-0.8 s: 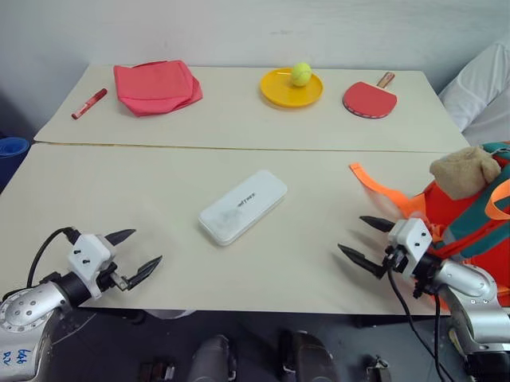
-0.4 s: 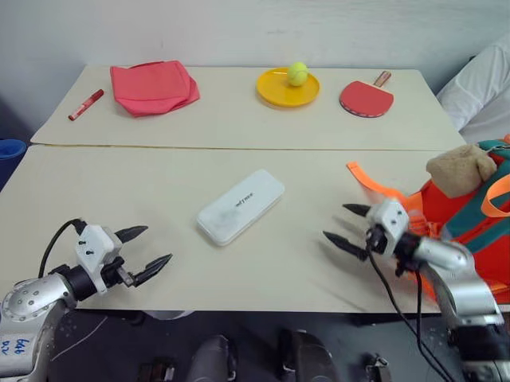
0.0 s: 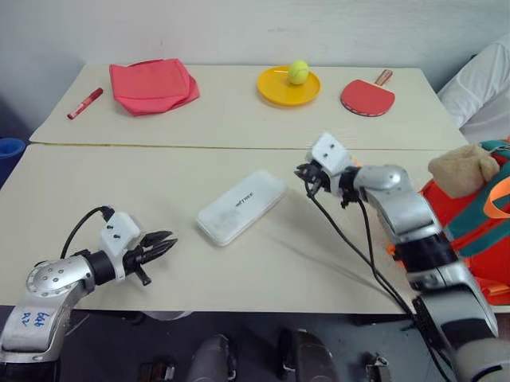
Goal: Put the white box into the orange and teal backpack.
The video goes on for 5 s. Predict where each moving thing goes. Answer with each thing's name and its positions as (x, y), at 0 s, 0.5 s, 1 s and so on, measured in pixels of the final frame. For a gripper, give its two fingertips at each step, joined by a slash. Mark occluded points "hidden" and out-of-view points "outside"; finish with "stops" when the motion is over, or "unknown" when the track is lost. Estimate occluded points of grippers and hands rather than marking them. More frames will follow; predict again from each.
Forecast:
white box: (242, 207) (232, 209) (240, 221) (249, 232) (251, 236) (247, 236) (244, 236) (245, 235) (247, 232) (250, 226) (254, 216)
orange and teal backpack: (490, 223) (483, 215) (486, 218) (489, 221) (490, 223) (490, 223) (490, 223) (492, 225) (497, 229) stops
beige plush zipper charm: (463, 171) (451, 165) (455, 167) (459, 169) (461, 170) (461, 170) (461, 170) (463, 173) (469, 176) stops
left gripper: (173, 232)/(178, 239) (190, 233)/(192, 236) (188, 234)/(193, 238) (185, 234)/(195, 240) (191, 239)/(197, 239) (193, 245)/(203, 238) (196, 251)/(209, 238) (199, 245)/(212, 228) (211, 234)/(224, 217) (224, 227)/(235, 216) (229, 222)/(237, 215)
right gripper: (296, 167)/(294, 172) (273, 181)/(272, 183) (286, 209)/(285, 212) (299, 238)/(298, 241) (305, 249)/(303, 252) (305, 248)/(304, 251) (306, 247)/(304, 250) (307, 244)/(306, 247) (301, 237)/(300, 240) (299, 238)/(298, 241) (342, 246)/(326, 255)

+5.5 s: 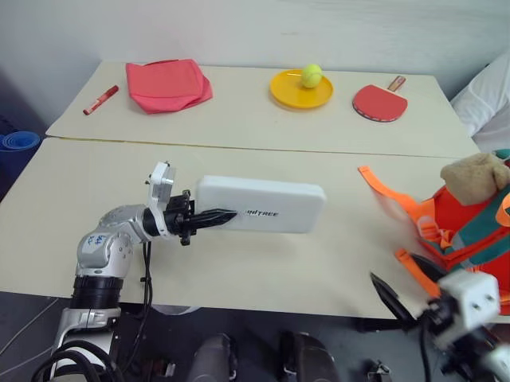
white box: (260, 205) (266, 219) (240, 205) (178, 174) (228, 173) (278, 173) hidden hidden hidden hidden hidden
orange and teal backpack: (499, 231) (491, 222) (476, 211) (382, 187) (375, 192) (367, 198) (358, 198) (355, 192) (354, 188) (352, 193) (354, 195)
beige plush zipper charm: (474, 177) (464, 172) (442, 161) (299, 164) (301, 185) (303, 205) (294, 210) (291, 202) (296, 194) (260, 185) (244, 196)
left gripper: (231, 218)/(237, 213) (237, 231)/(243, 227) (211, 217)/(218, 213) (158, 192)/(160, 184) (207, 191)/(212, 185) (256, 190)/(264, 185) (300, 186)/(308, 182) (283, 177)/(280, 203) (278, 174)/(277, 212) (249, 170)/(255, 192) (236, 186)/(242, 203)
right gripper: (410, 253)/(371, 272) (496, 263)/(451, 265) (453, 201)/(415, 201) (307, 221)/(297, 213) (318, 236)/(311, 229) (330, 250)/(325, 244) (327, 251)/(322, 245) (322, 238)/(317, 232) (320, 232)/(315, 225) (322, 240)/(317, 233) (327, 233)/(323, 227)

